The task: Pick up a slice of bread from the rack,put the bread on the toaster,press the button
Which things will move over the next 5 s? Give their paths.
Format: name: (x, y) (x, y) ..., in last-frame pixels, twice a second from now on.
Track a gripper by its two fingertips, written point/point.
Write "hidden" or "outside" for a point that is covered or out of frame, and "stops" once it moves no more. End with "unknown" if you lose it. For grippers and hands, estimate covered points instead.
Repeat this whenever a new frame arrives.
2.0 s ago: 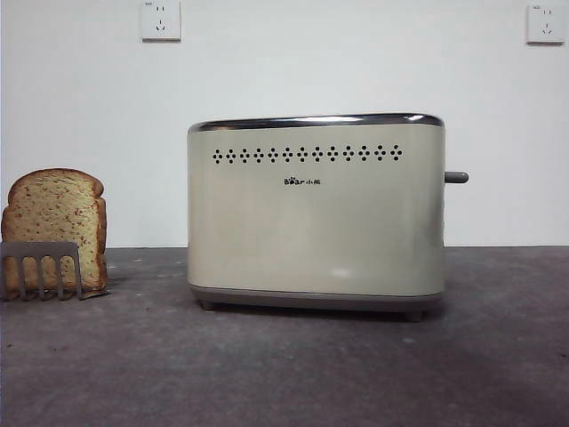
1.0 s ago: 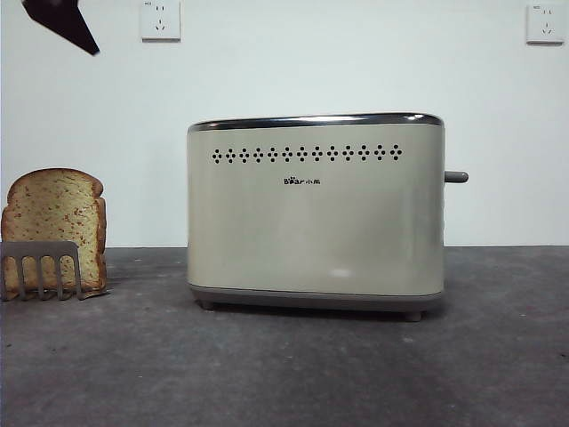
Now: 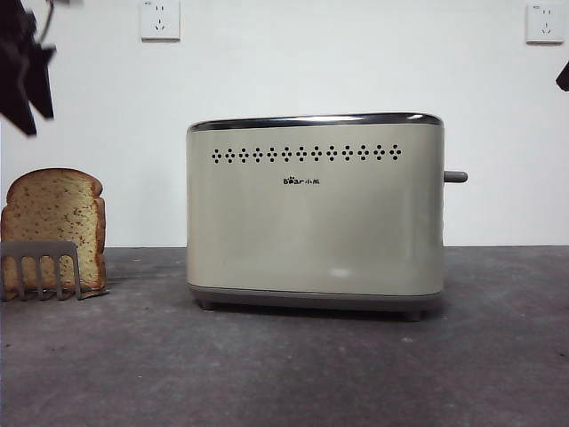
slice of bread: (53, 233) (53, 233) (53, 233) (66, 169) (131, 42) (243, 8) (292, 37) (296, 71) (298, 109) (314, 131) (315, 131)
left gripper: (32, 135)/(51, 118) (32, 188)/(56, 173) (50, 198)/(59, 189) (54, 135)/(61, 127) outside outside outside (275, 36)/(280, 32) (287, 83)/(290, 78) (307, 104)/(311, 98) outside
right gripper: (557, 81)/(564, 90) (561, 85)/(567, 93) (560, 85)/(566, 93) (560, 85)/(566, 93) (560, 97)/(566, 105) (561, 101)/(567, 109) (561, 102)/(567, 110) (562, 102)/(567, 110) (563, 103)/(567, 110) (563, 103)/(567, 110) (551, 98)/(557, 106)

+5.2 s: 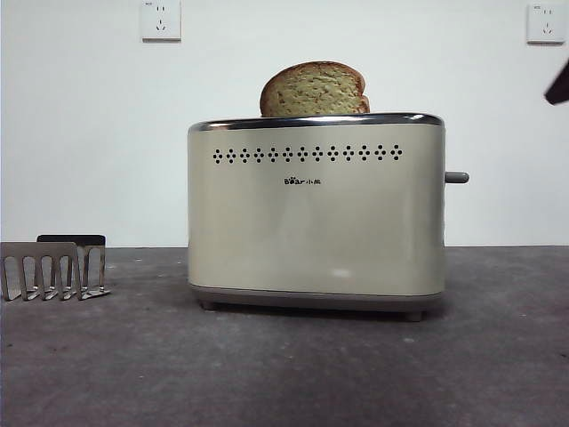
slice of bread: (316, 131) (316, 131) (316, 131) (316, 131) (316, 134) (316, 146) (317, 164) (317, 176) (317, 180) (317, 177) (316, 165)
gray toaster lever: (456, 177) (456, 177) (456, 177) (456, 177) (456, 181) (456, 194) (456, 209) (456, 225) (455, 233) (455, 227) (455, 207)
right gripper: (545, 95)/(551, 103) (469, 94)/(472, 99) (460, 133)/(463, 137) (455, 141)/(457, 144) (455, 167)/(457, 170) (453, 183)/(456, 187) (449, 197)/(452, 201) (450, 213)/(452, 217) (445, 221)/(447, 225) (446, 216)/(449, 219) (453, 191)/(456, 194)

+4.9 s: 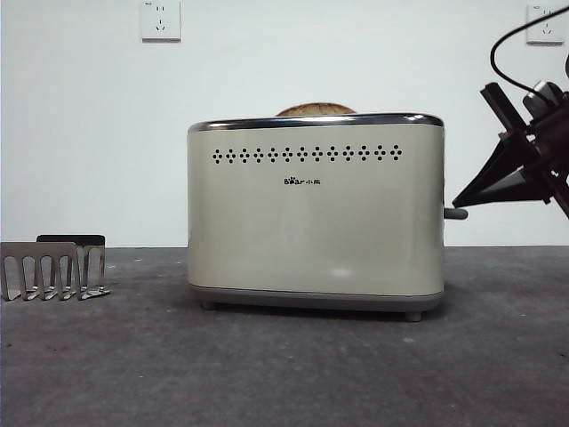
slice of bread: (317, 172) (316, 134) stops
gray toaster lever: (455, 213) (456, 181) stops
right gripper: (453, 203)/(455, 206) (457, 139)/(460, 142) outside outside outside outside (555, 29)/(560, 33) outside outside outside outside

